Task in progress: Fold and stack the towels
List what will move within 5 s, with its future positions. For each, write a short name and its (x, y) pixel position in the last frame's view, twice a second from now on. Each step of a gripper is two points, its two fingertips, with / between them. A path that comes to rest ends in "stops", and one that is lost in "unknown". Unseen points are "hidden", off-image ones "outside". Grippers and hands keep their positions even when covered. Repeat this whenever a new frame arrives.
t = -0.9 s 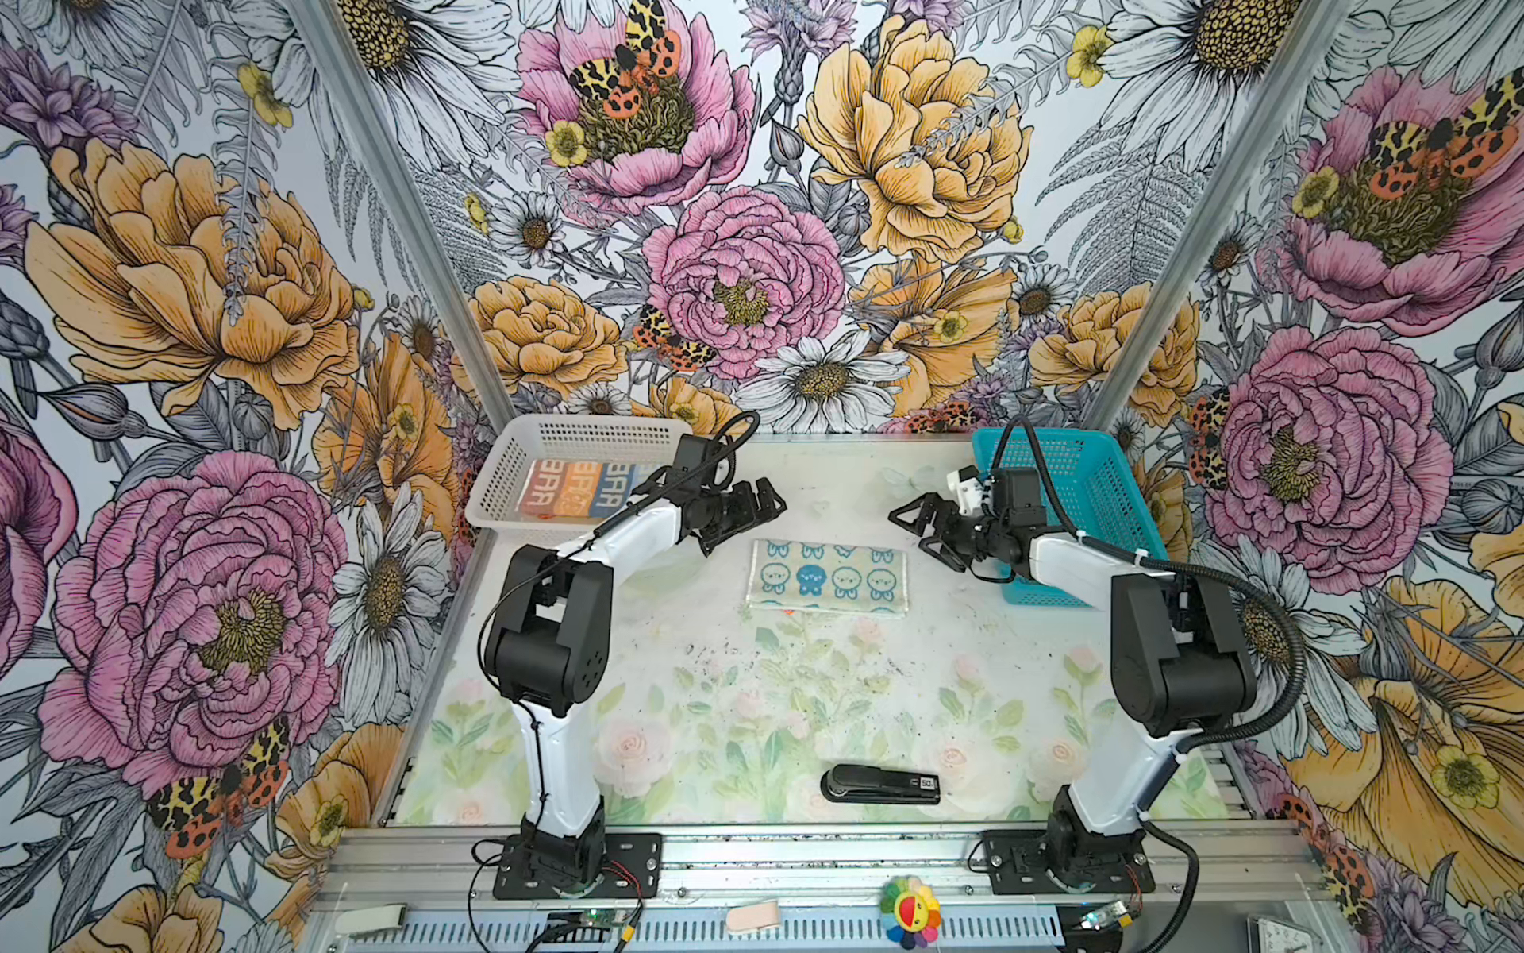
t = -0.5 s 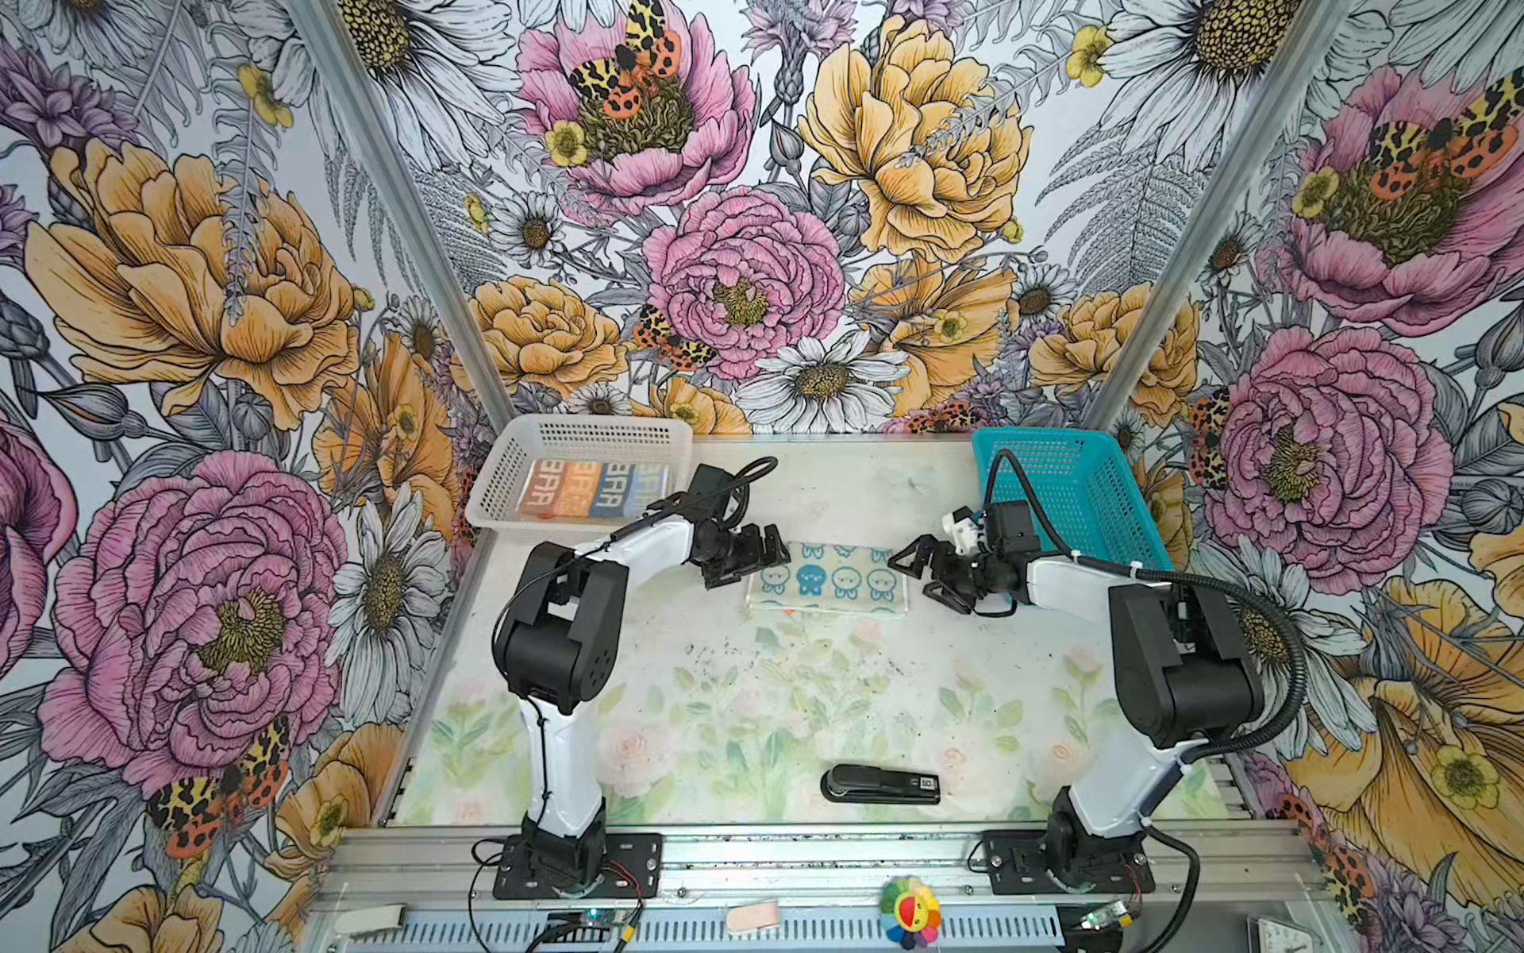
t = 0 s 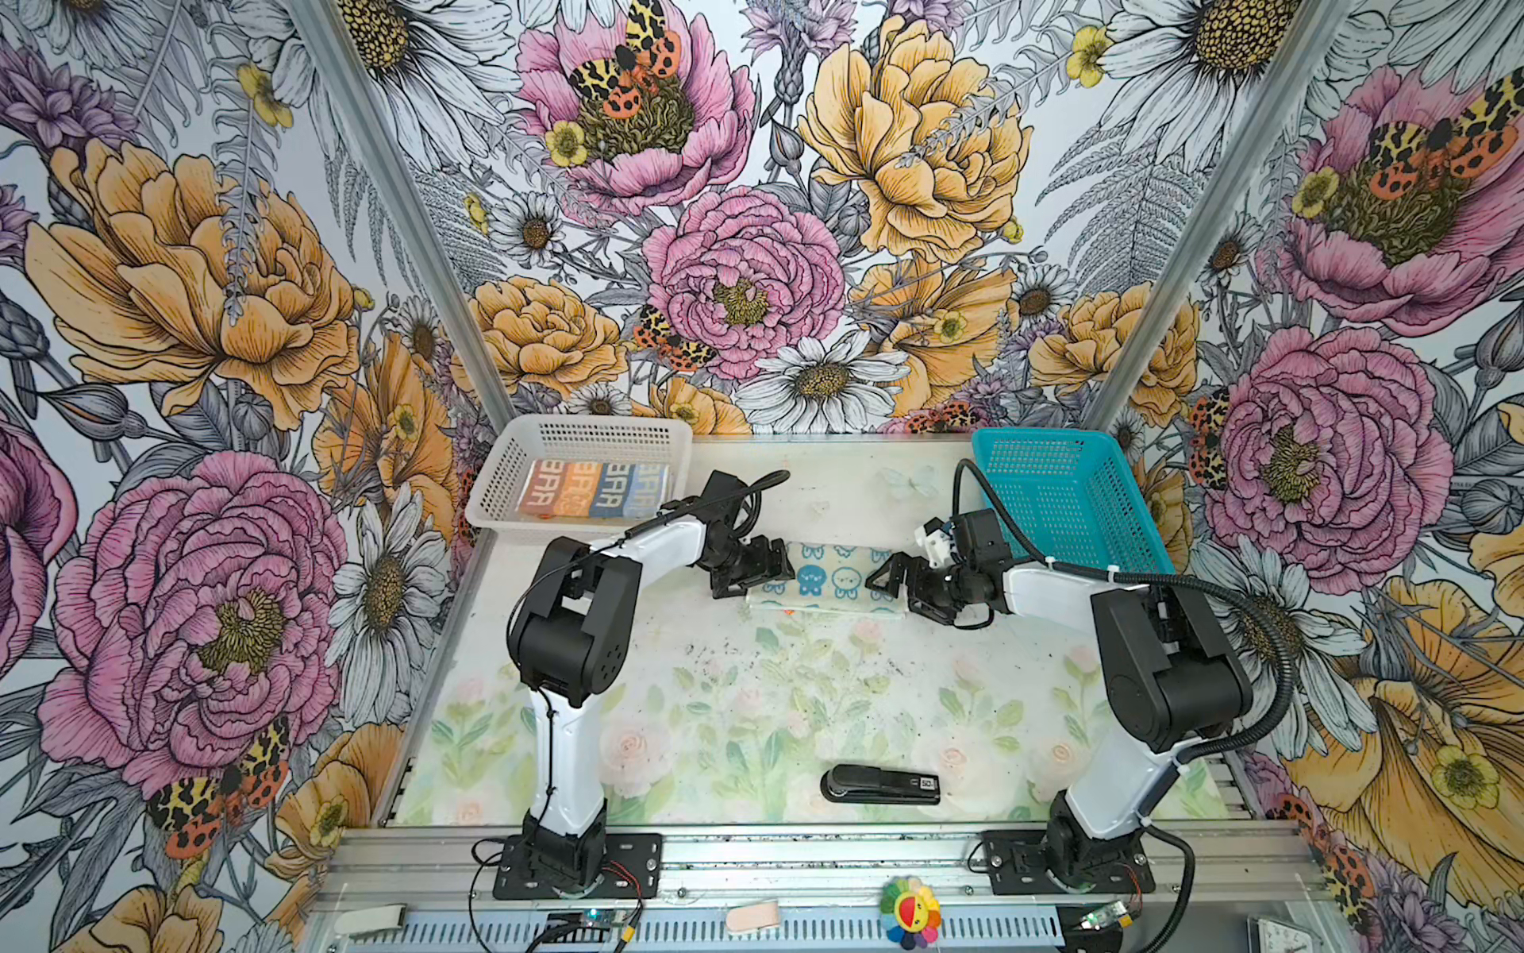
folded towel with blue cartoon print: (826, 574) (826, 574) (824, 572) (818, 572) (817, 572) (791, 554) (724, 509) (672, 478) (639, 475) (611, 484) (607, 483)
left gripper: (793, 577)/(783, 546) (785, 588)/(779, 552) (783, 583)/(777, 549) (772, 566)/(767, 537) (766, 572)/(767, 545) (744, 550)/(752, 532) (688, 493)/(700, 486) (633, 472)/(645, 465) (601, 474)/(612, 466) (582, 476)/(594, 469) (568, 475)/(591, 471)
right gripper: (864, 584)/(905, 605) (852, 584)/(897, 605) (850, 584)/(895, 605) (848, 584)/(893, 605) (848, 584)/(892, 605) (847, 579)/(889, 599) (840, 558)/(879, 578) (805, 522)/(843, 541) (764, 502)/(800, 519) stops

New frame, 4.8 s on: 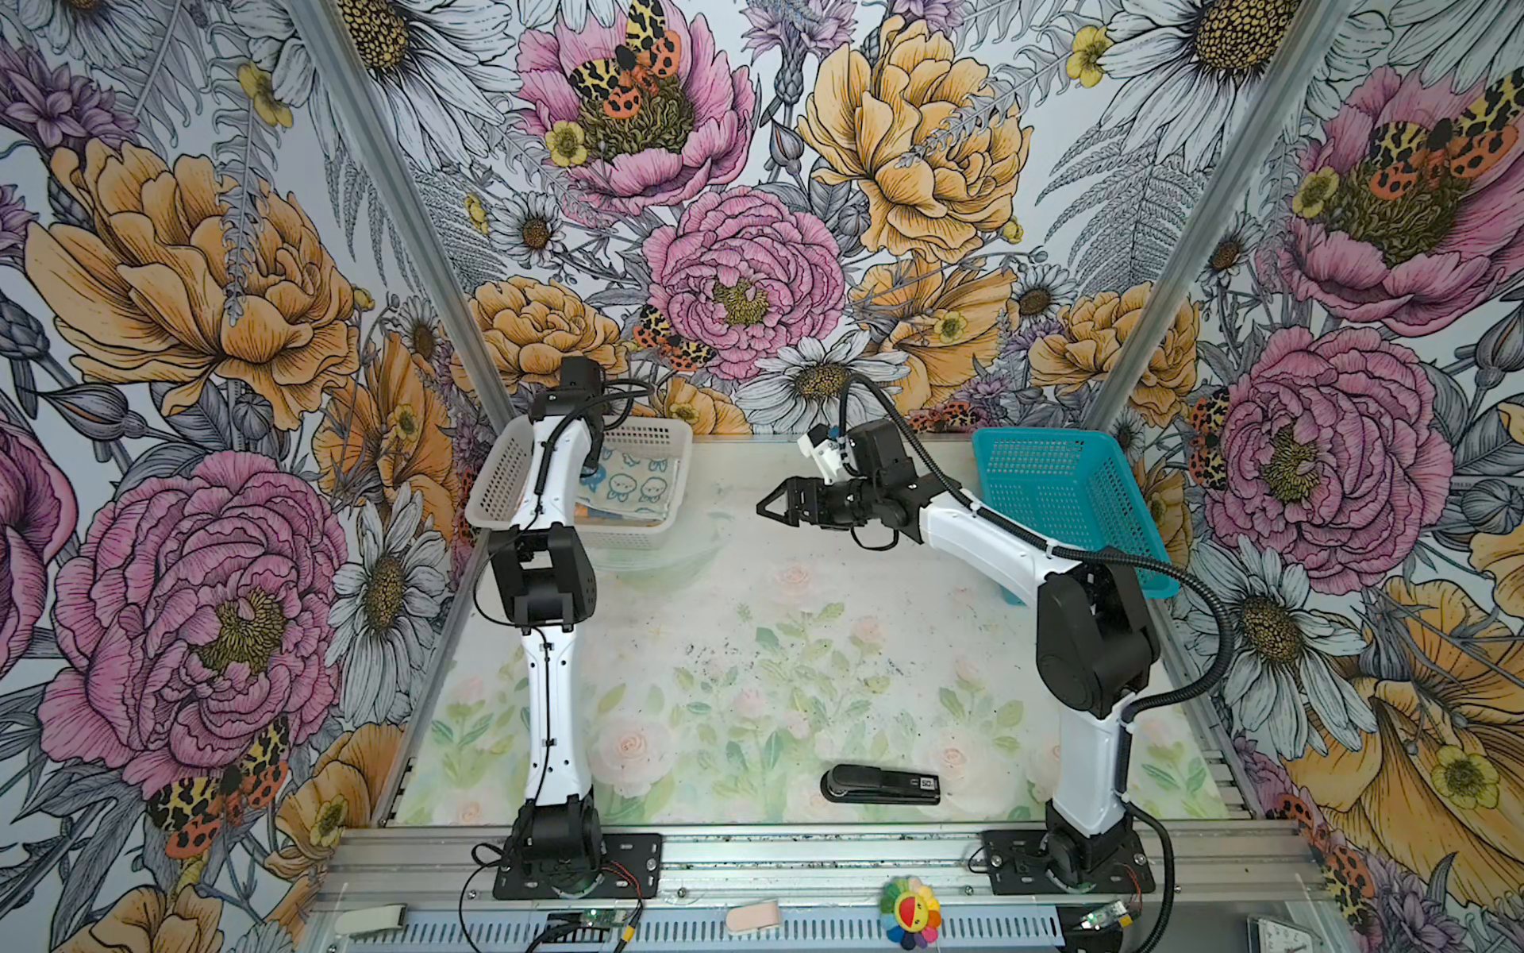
teal plastic basket: (1067, 512) (1067, 512) (1067, 512) (1067, 512) (1060, 513) (1011, 514) (918, 502) (901, 501) stops
left gripper: (581, 476)/(593, 469) (549, 474)/(589, 473) (544, 463)/(604, 467) (666, 442)/(711, 434) (833, 497)/(839, 456) (807, 505)/(809, 462) (748, 504)/(748, 463) (736, 511)/(736, 468) (664, 535)/(660, 492) (535, 579)/(604, 564) (546, 581)/(623, 563)
right gripper: (757, 510)/(791, 524) (768, 514)/(800, 527) (813, 512)/(842, 522) (963, 504)/(985, 507) (967, 546)/(994, 550) (910, 544)/(941, 549) (822, 536)/(851, 543) (798, 534)/(834, 539) (942, 493)/(964, 500) (1005, 569)/(1030, 578) (995, 588)/(1022, 599)

